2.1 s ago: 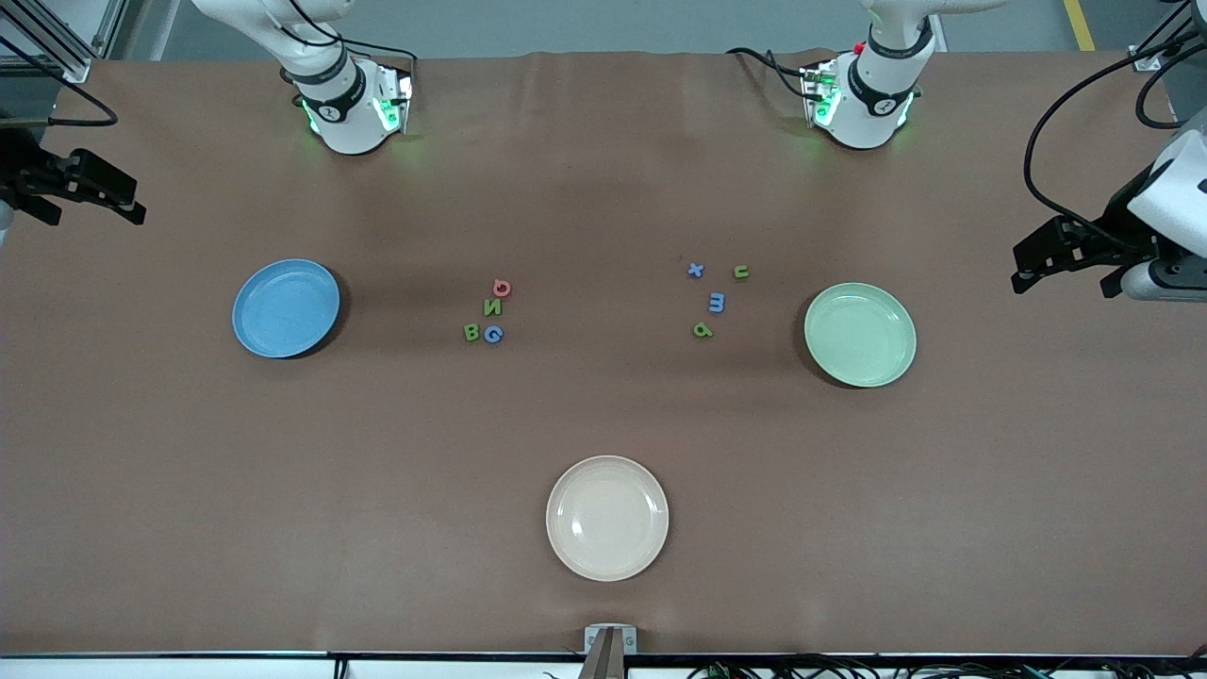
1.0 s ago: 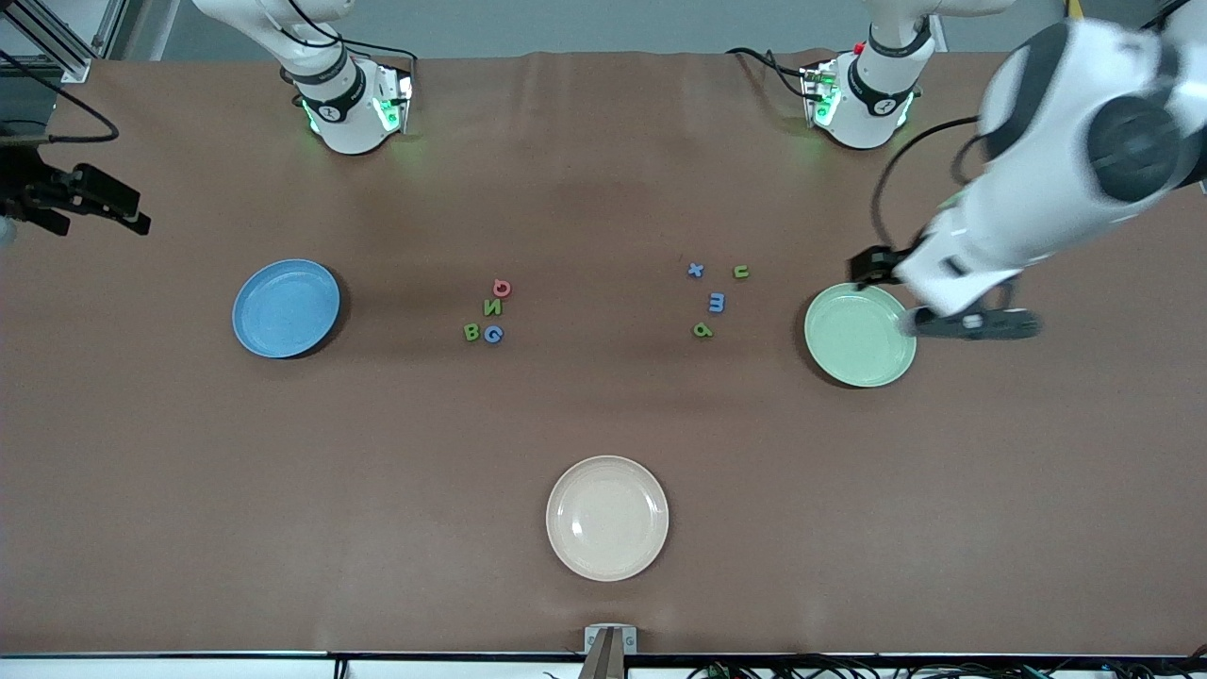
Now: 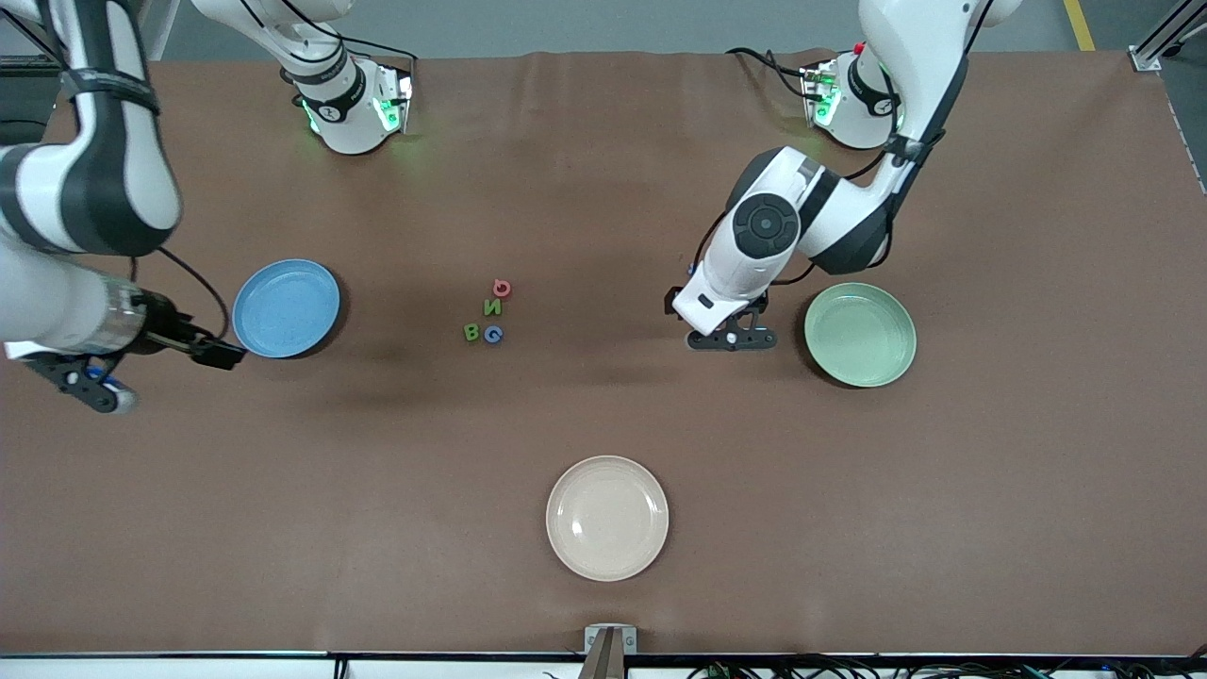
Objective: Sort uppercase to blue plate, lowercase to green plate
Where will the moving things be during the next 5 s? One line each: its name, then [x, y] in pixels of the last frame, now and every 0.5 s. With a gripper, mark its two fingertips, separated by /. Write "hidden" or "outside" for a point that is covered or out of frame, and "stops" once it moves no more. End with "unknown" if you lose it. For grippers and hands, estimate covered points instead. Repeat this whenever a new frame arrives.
green letter B: [471, 332] [471, 332] [471, 332] [471, 332] [471, 332] hidden hidden hidden hidden hidden [256, 317]
robot's left gripper: [680, 314]/[732, 314] [681, 321]/[728, 321] [679, 328]/[719, 327] [686, 331]/[719, 330] [687, 333]/[714, 332] [691, 334]/[709, 333] [711, 337]/[730, 335] [795, 325]/[814, 325] [854, 317]/[873, 319] [847, 311]/[865, 314] [830, 313]/[869, 319]
robot's right gripper: [196, 323]/[245, 355] [338, 317]/[367, 362] [427, 317]/[444, 353] [457, 317]/[473, 348] [461, 322]/[477, 352] [465, 324]/[480, 353] [470, 330]/[480, 349] [455, 323]/[464, 337] [326, 303]/[341, 315] [247, 289]/[273, 306] [300, 289]/[336, 324]

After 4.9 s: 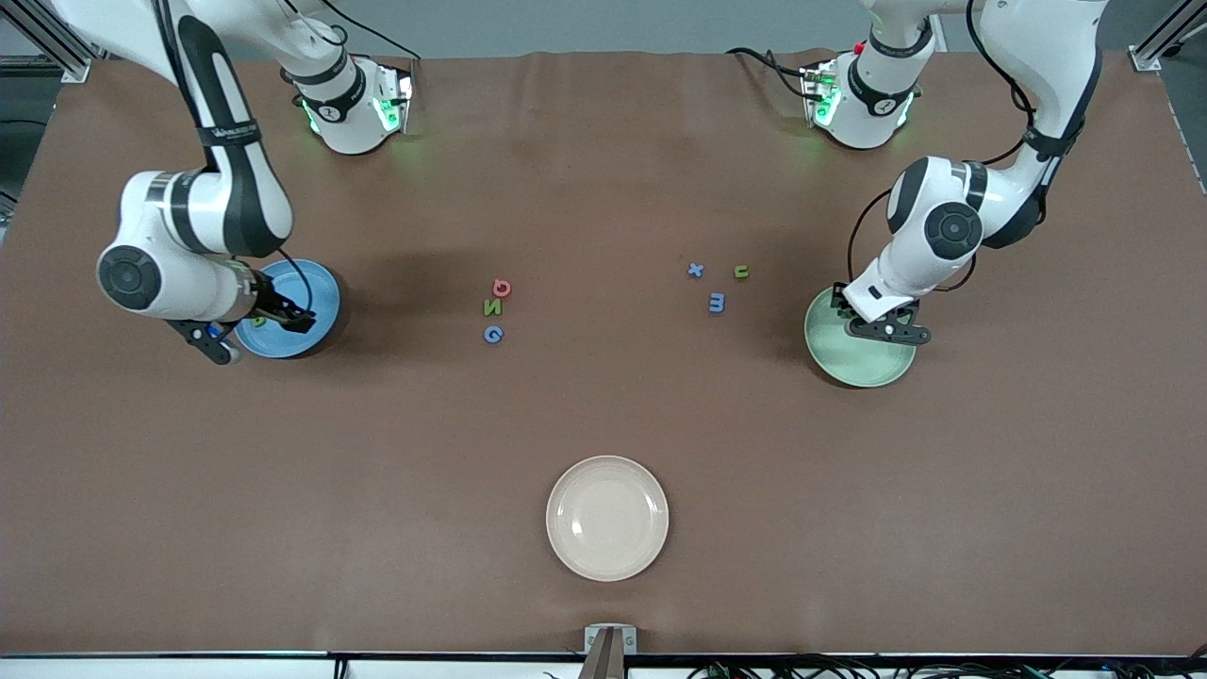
blue letter G: [492, 334] [492, 334] [492, 334] [492, 334] hidden hidden hidden hidden hidden hidden [287, 315]
green plate: [860, 334] [860, 334] [860, 334] [860, 334] [860, 334] [860, 334] [860, 334] [860, 334] [865, 334] [898, 336] [898, 336]
robot's left gripper: [840, 312]/[870, 317] [778, 309]/[825, 316] [704, 293]/[749, 293] [690, 292]/[733, 291] [690, 297]/[727, 296] [696, 304]/[718, 304] [705, 310]/[718, 309] [737, 331]/[751, 329] [791, 332]/[805, 332] [828, 336]/[842, 336] [833, 329]/[848, 330]
robot's right gripper: [275, 284]/[313, 317] [396, 299]/[429, 335] [452, 313]/[478, 347] [477, 325]/[495, 348] [484, 328]/[501, 350] [492, 332]/[502, 345] [428, 327]/[441, 338] [307, 303]/[323, 313] [265, 296]/[282, 304] [257, 297]/[274, 304] [244, 289]/[287, 308]

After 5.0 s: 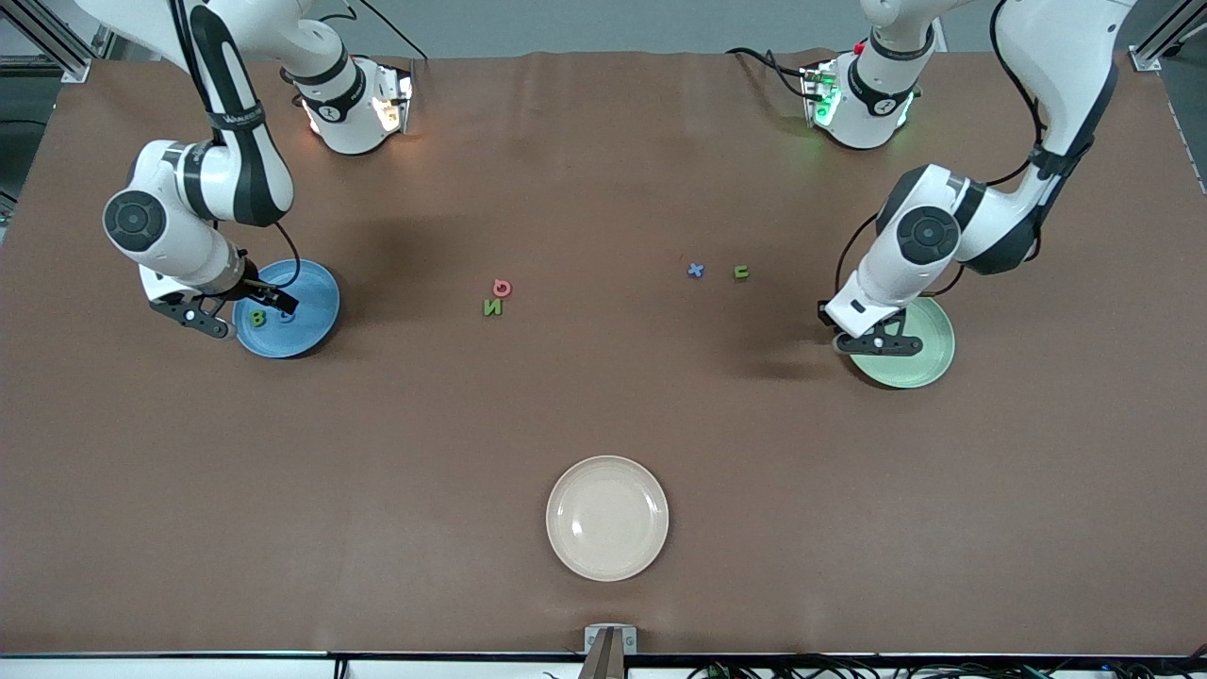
green letter N: [492, 307] [492, 307] [492, 307] [492, 307] hidden hidden hidden hidden hidden hidden [264, 330]
robot's left gripper: [835, 329]/[850, 329] [898, 322]/[913, 324] [905, 320]/[919, 322] [897, 322]/[925, 327] [839, 312]/[889, 321] [753, 292]/[802, 291] [714, 276]/[758, 273] [719, 267]/[757, 265] [722, 271]/[758, 268] [722, 273]/[752, 270] [730, 276]/[746, 274]
robot's right gripper: [245, 289]/[288, 308] [338, 285]/[374, 312] [426, 287]/[467, 307] [458, 295]/[504, 305] [472, 298]/[512, 306] [479, 302]/[506, 307] [480, 308]/[495, 311] [406, 312]/[422, 313] [306, 308]/[323, 306] [238, 301]/[254, 298] [223, 303]/[267, 293]

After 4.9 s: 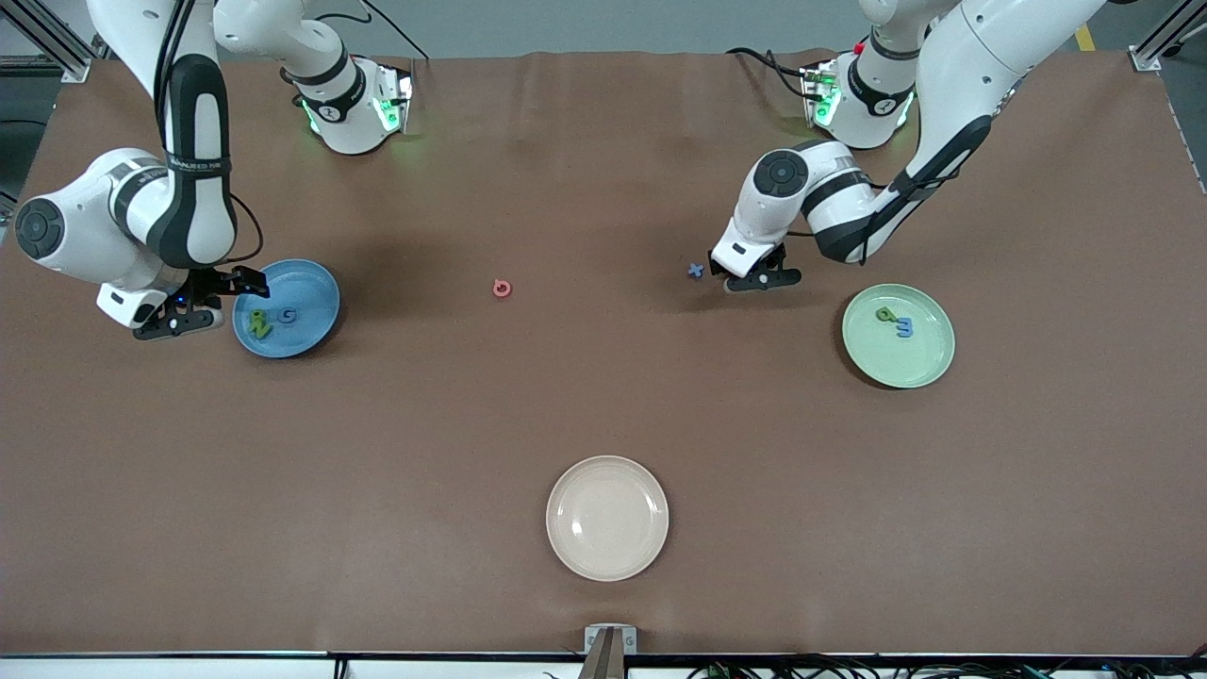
robot's left gripper: [729, 275]/[745, 273] [745, 295]/[761, 293] [789, 316]/[806, 315] [846, 326]/[863, 326] [874, 337]/[892, 339] [871, 339]/[893, 341] [857, 332]/[900, 336] [789, 315]/[837, 315] [712, 278]/[761, 276] [686, 263]/[732, 260] [678, 264]/[719, 261]
robot's right gripper: [224, 303]/[267, 293] [248, 294]/[294, 290] [253, 289]/[301, 293] [177, 296]/[231, 298] [247, 273]/[296, 298] [247, 273]/[296, 298] [264, 269]/[311, 300] [268, 271]/[314, 303] [268, 271]/[314, 303] [268, 271]/[314, 303] [278, 275]/[319, 311]

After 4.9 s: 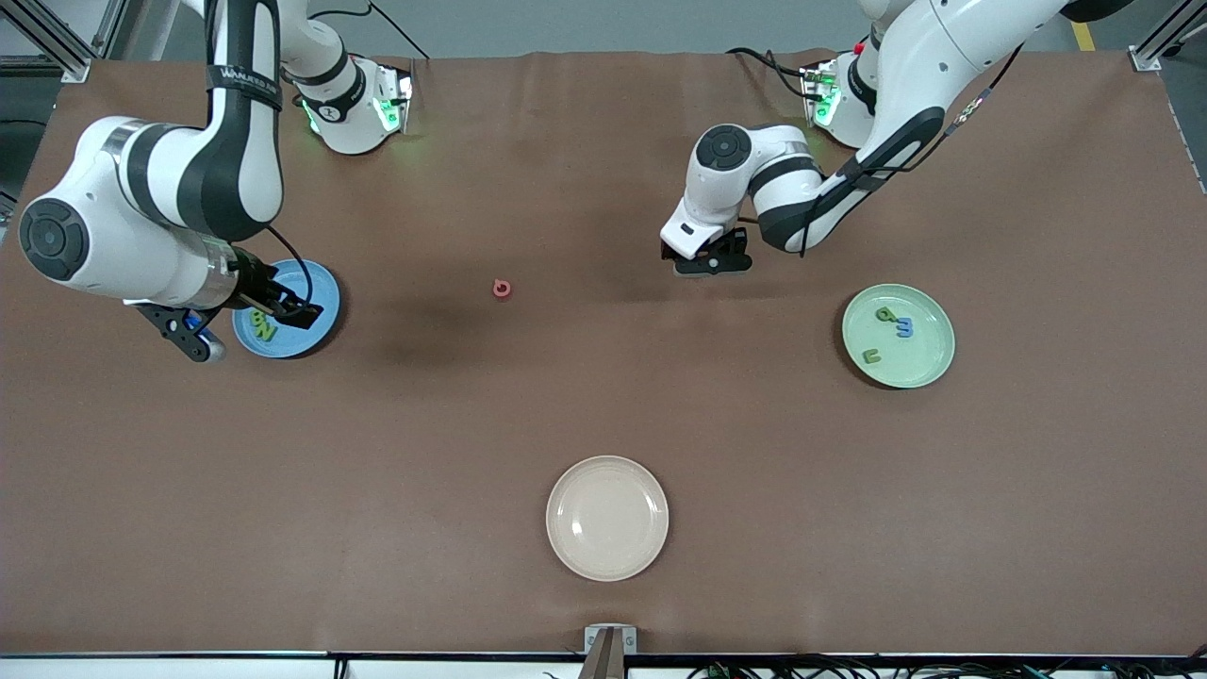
robot's left gripper: [677, 263]/[720, 261] [677, 267]/[711, 265] [684, 269]/[704, 268] [689, 277]/[703, 276] [711, 297]/[725, 295] [787, 317]/[802, 316] [870, 330]/[886, 332] [904, 339]/[919, 340] [910, 349]/[924, 351] [897, 346]/[943, 354] [902, 351]/[952, 359]
robot's right gripper: [278, 275]/[319, 311] [220, 259]/[257, 299] [220, 256]/[257, 297] [357, 252]/[387, 297] [456, 253]/[476, 295] [491, 266]/[507, 304] [488, 276]/[501, 310] [489, 277]/[502, 310] [495, 276]/[506, 309] stops

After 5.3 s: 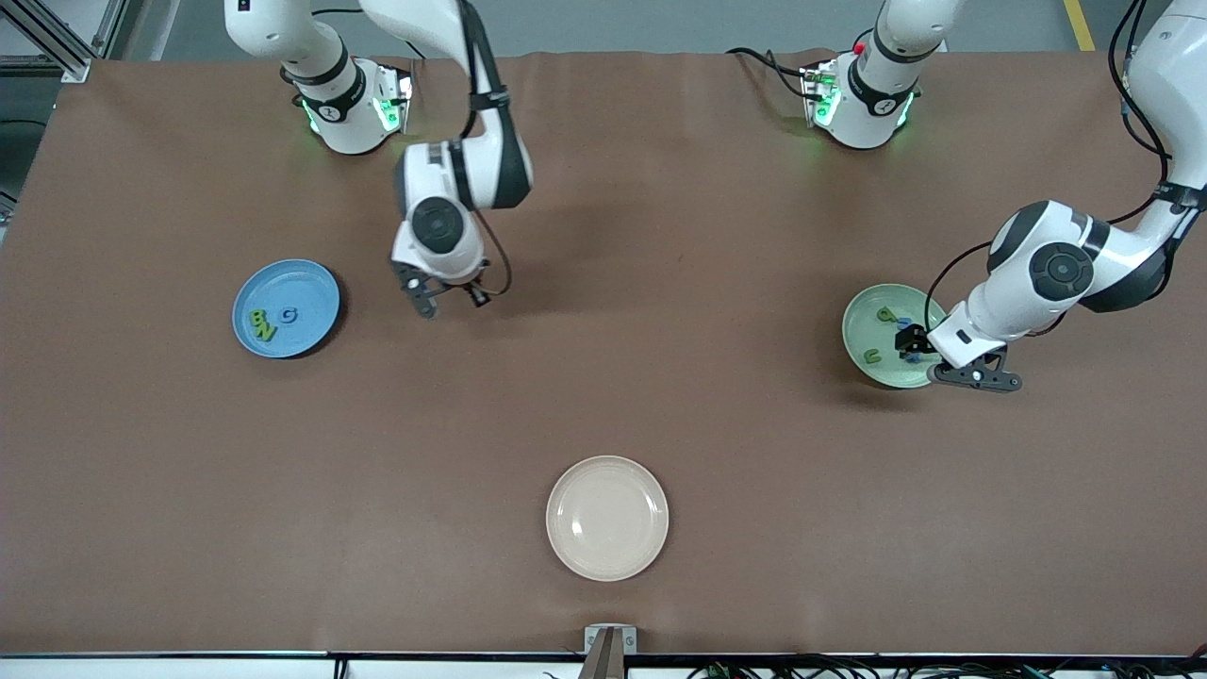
robot's left gripper: [903, 354]/[953, 361] [898, 347]/[947, 359] [911, 334]/[965, 342] [985, 308]/[1053, 311] [1031, 280]/[1107, 283] [1045, 281]/[1121, 284] [1038, 287]/[1113, 290] [1045, 285]/[1121, 288] [1048, 283]/[1125, 287] [1051, 272]/[1130, 277] [1052, 272]/[1132, 277]
robot's right gripper: [462, 271]/[473, 289] [330, 269]/[348, 284] [253, 279]/[271, 293] [245, 271]/[285, 299] [232, 270]/[278, 297] [163, 282]/[224, 302] [126, 295]/[187, 313] [124, 312]/[186, 327] [109, 302]/[171, 314] [126, 271]/[190, 280] [130, 261]/[199, 266]

